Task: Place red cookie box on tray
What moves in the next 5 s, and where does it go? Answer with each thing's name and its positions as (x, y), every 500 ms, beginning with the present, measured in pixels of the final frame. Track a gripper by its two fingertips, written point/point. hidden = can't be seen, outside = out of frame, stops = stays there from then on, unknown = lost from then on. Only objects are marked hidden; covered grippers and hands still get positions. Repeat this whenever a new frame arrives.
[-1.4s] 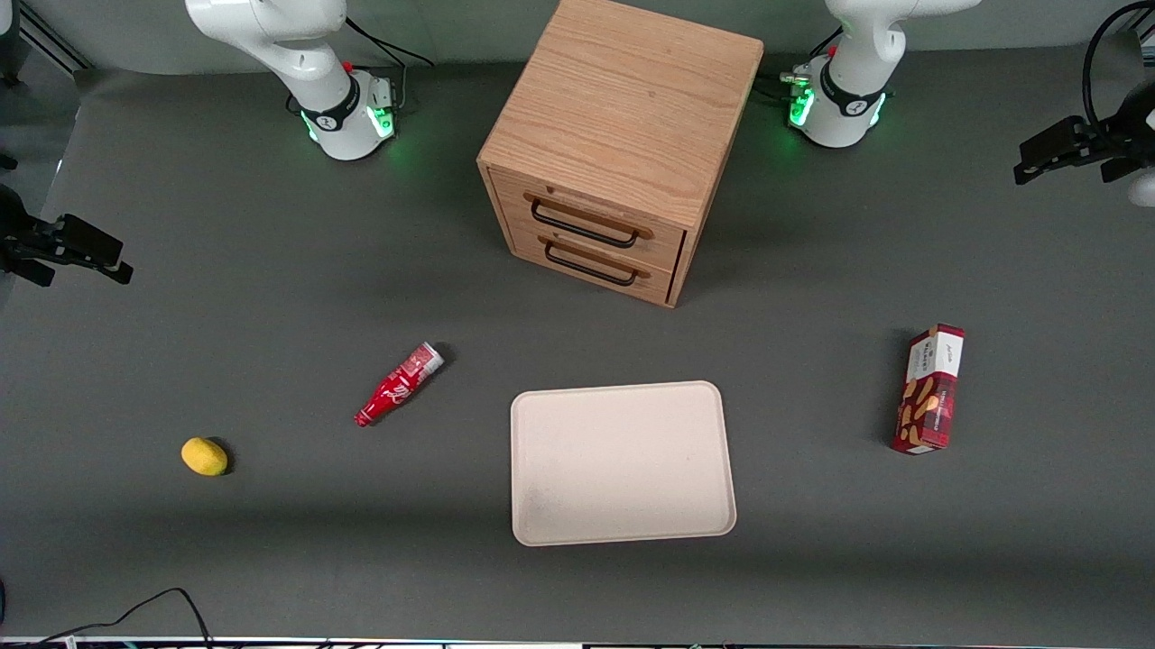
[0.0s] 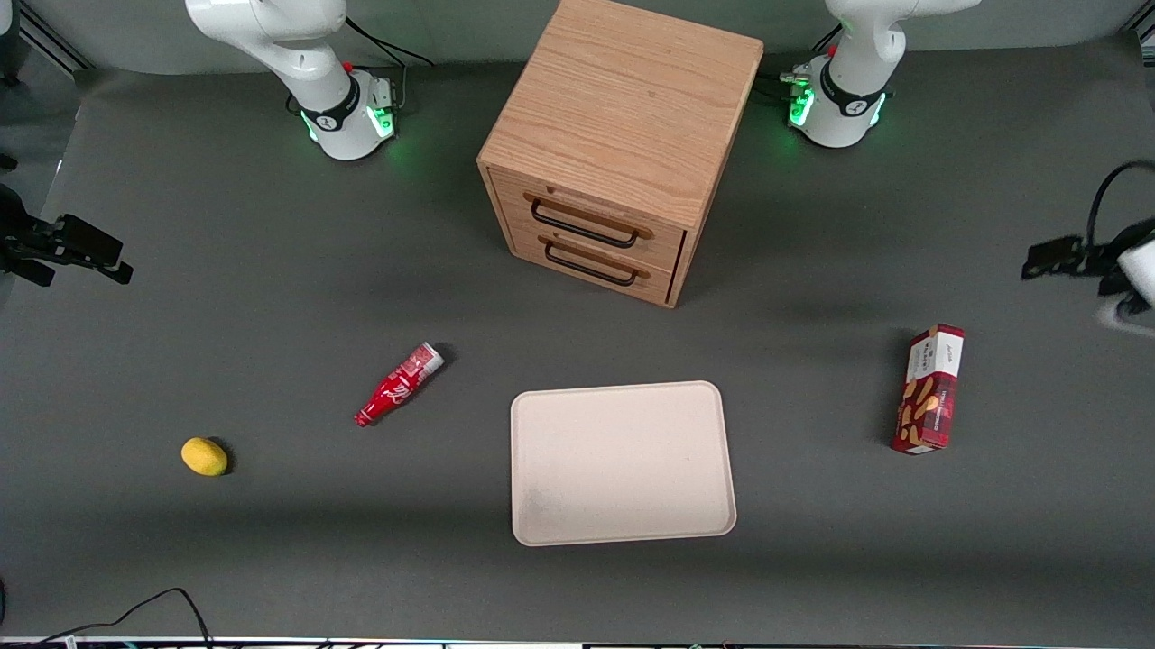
red cookie box: (929, 389) (929, 389) (929, 389) (933, 390) (939, 389) (903, 362) (856, 342) (755, 401) (707, 434) (706, 449) (706, 446)
gripper: (1026, 272)/(1097, 287) (950, 353)/(1006, 372) (906, 372)/(952, 388) (915, 381)/(932, 387) (936, 382)/(952, 388) (975, 345)/(994, 350) (832, 331)/(852, 332) (735, 392)/(753, 391) (690, 433)/(706, 432) (690, 441)/(705, 440) (690, 442)/(714, 442)

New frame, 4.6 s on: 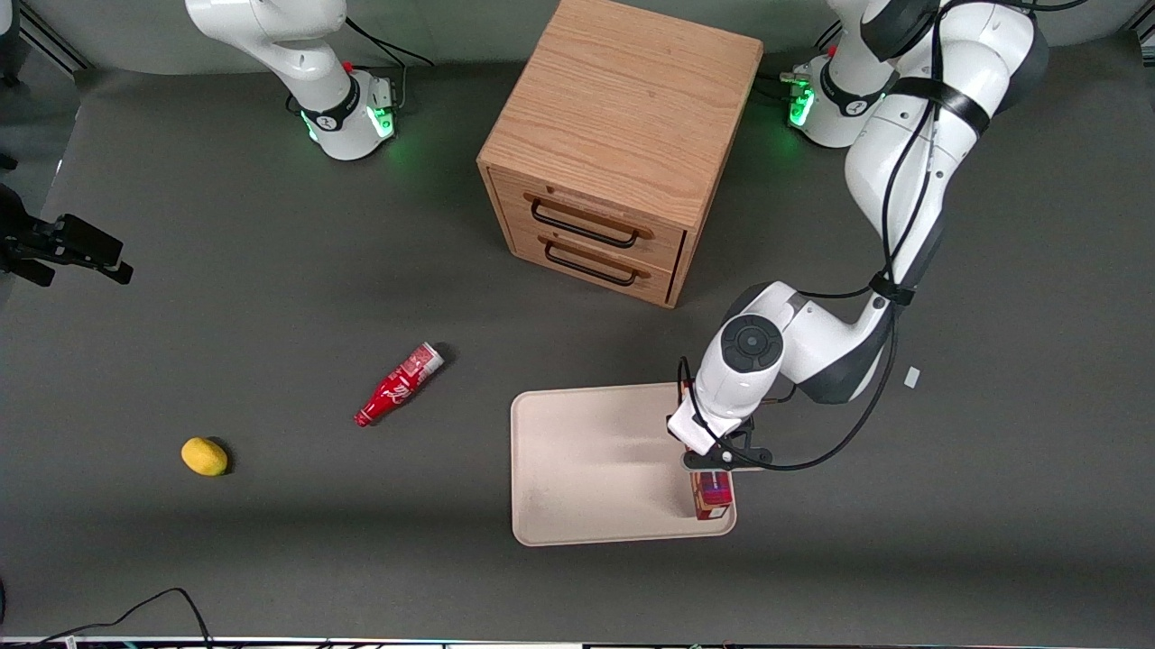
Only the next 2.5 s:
gripper: (692, 442)/(707, 441) (688, 442)/(717, 441) (690, 443)/(743, 439) (784, 398)/(850, 389) (981, 266)/(1060, 263) (1000, 190)/(1076, 187)

